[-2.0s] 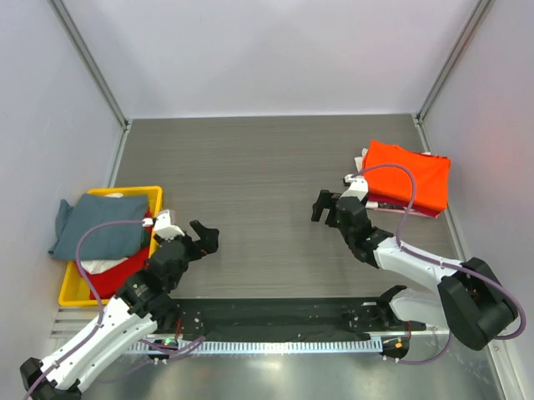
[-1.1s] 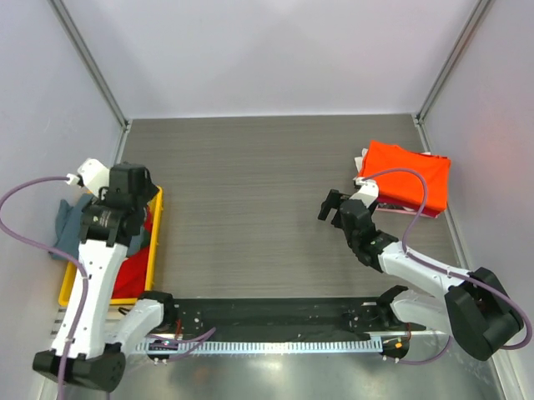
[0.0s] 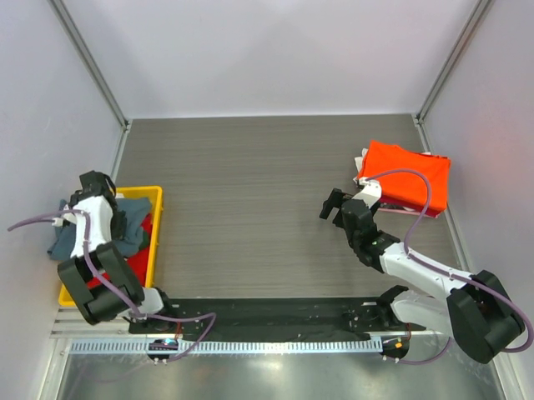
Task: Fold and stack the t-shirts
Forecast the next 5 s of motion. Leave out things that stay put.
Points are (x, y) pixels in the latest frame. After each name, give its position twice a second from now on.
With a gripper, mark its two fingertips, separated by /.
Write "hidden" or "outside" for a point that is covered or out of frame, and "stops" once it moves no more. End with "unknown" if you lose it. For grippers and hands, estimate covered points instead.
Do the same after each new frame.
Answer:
blue-gray t-shirt: (101, 228) (121, 180) (264, 173) (276, 215) (275, 219) (275, 219) (275, 220) (275, 222) (275, 224) (271, 198) (265, 178)
robot's left gripper: (121, 237)/(121, 237) (126, 169)/(126, 169) (248, 131)/(248, 131) (195, 255)/(214, 237) (201, 221)/(229, 210) (215, 216)/(244, 212) (222, 217)/(251, 217) (241, 217)/(268, 224) (242, 230)/(242, 230) (198, 181)/(198, 181) (146, 181)/(146, 180)
robot's right gripper: (326, 203)/(352, 210) (326, 202)/(353, 210) (328, 202)/(354, 210) (328, 204)/(354, 210) (321, 193)/(342, 197) (324, 167)/(339, 171) (322, 175)/(326, 176) (335, 179)/(335, 179) (341, 192)/(342, 192) (341, 169)/(341, 169) (376, 156)/(376, 156)

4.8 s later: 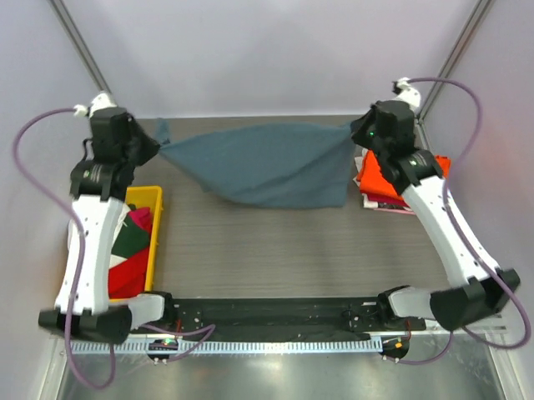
blue-gray t-shirt: (267, 163) (263, 194) (261, 209) stops
robot's left gripper: (156, 141)/(156, 141) (151, 236)/(165, 215) (171, 224)/(190, 208) (188, 191)/(205, 182) (180, 224)/(199, 211) (181, 225)/(199, 212) (181, 225)/(199, 212) (193, 245)/(211, 233) (194, 243)/(213, 231) (193, 242)/(212, 230) (184, 241)/(202, 227)
robot's right gripper: (356, 124)/(356, 125) (364, 207)/(384, 219) (342, 217)/(356, 222) (346, 214)/(359, 218) (353, 229)/(365, 235) (353, 229)/(365, 235) (353, 228)/(366, 235) (355, 199)/(355, 199) (357, 179)/(357, 179) (371, 179)/(371, 179) (356, 166)/(362, 168)

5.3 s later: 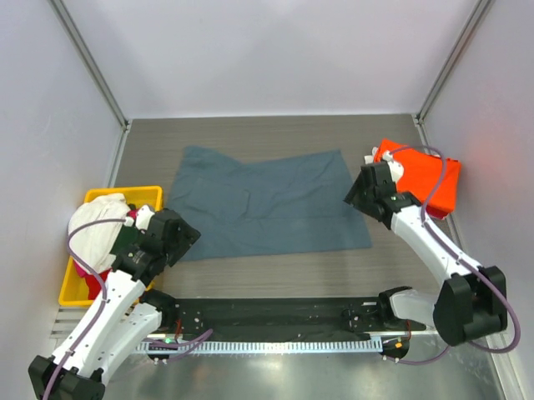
robot's left gripper: (182, 249)/(197, 232) (184, 261)/(196, 243) (181, 262)/(191, 243) (176, 263)/(187, 244) (179, 268)/(185, 256) (177, 263)/(180, 256) (176, 254)/(176, 254) (172, 265)/(175, 256) (167, 231)/(185, 210) (169, 174)/(193, 158) (182, 155)/(204, 143)
robot's right gripper: (349, 198)/(364, 206) (360, 227)/(369, 236) (365, 241)/(374, 250) (370, 246)/(370, 246) (377, 248)/(377, 248) (376, 249)/(376, 249) (376, 248)/(376, 248) (380, 240)/(384, 248) (373, 205)/(387, 217) (348, 162)/(361, 167) (342, 153)/(353, 157)

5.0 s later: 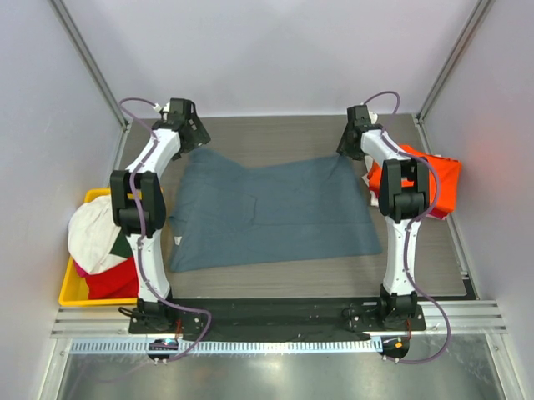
blue-gray t-shirt: (270, 214) (270, 214) (270, 214) (270, 214) (270, 214) (270, 213) (270, 213) (270, 214) (271, 218) (273, 222) (275, 228)
robot's left gripper: (182, 155)/(204, 143) (188, 160)/(209, 148) (188, 155)/(207, 143) (194, 152)/(205, 146) (202, 144)/(203, 144) (204, 141)/(204, 141) (199, 139)/(199, 139) (196, 140)/(196, 140) (188, 150)/(188, 150) (190, 167)/(190, 167) (191, 196)/(191, 196)
robot's right gripper: (342, 154)/(352, 158) (339, 151)/(346, 153) (343, 155)/(347, 156) (345, 156)/(345, 156) (345, 156)/(345, 156) (346, 153)/(346, 153) (349, 153)/(349, 153) (354, 162)/(354, 162) (360, 169)/(360, 169) (363, 182)/(363, 183) (364, 191)/(364, 191)

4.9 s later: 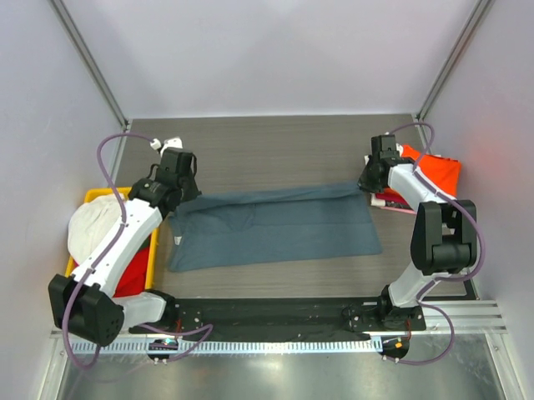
robot's left gripper: (191, 190)/(191, 190) (193, 212)/(193, 212) (199, 226)/(199, 226) (204, 234)/(204, 234) (206, 238)/(215, 236) (192, 224)/(206, 219) (189, 211)/(202, 203) (193, 207)/(203, 201) (195, 215)/(204, 210) (192, 214)/(202, 209) (188, 211)/(198, 207)
robot's right gripper: (364, 189)/(364, 189) (366, 199)/(366, 199) (368, 208)/(368, 208) (369, 207)/(379, 213) (361, 206)/(372, 212) (303, 209)/(314, 211) (243, 206)/(252, 205) (225, 212)/(226, 212) (220, 222)/(227, 221) (249, 248)/(254, 247) (247, 236)/(256, 233)

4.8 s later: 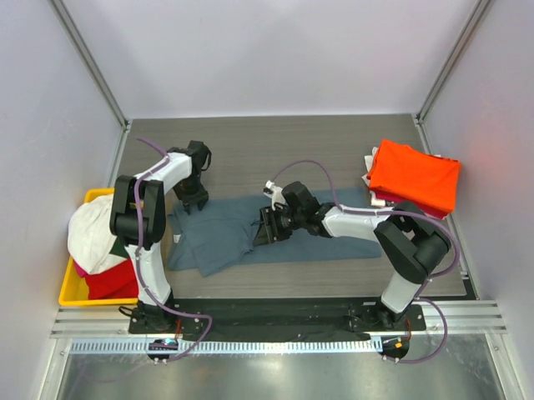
blue-gray t-shirt: (272, 230) (272, 230) (272, 230) (272, 230) (272, 230) (272, 230) (272, 230) (272, 230) (272, 229) (279, 221) (280, 215)
robot's left gripper: (189, 213)/(199, 209) (189, 202)/(201, 197) (201, 245)/(212, 240) (210, 254)/(221, 250) (209, 254)/(220, 250) (209, 254)/(220, 250) (207, 245)/(217, 241) (206, 237)/(206, 237) (212, 225)/(212, 225) (226, 198)/(226, 198) (271, 157)/(271, 157)
robot's right gripper: (253, 244)/(261, 242) (251, 238)/(257, 238) (251, 246)/(258, 246) (247, 250)/(252, 251) (253, 249)/(253, 249) (261, 245)/(263, 245) (272, 233)/(275, 233) (334, 237)/(334, 237) (347, 250)/(347, 250) (324, 257)/(324, 257) (250, 271)/(252, 271)

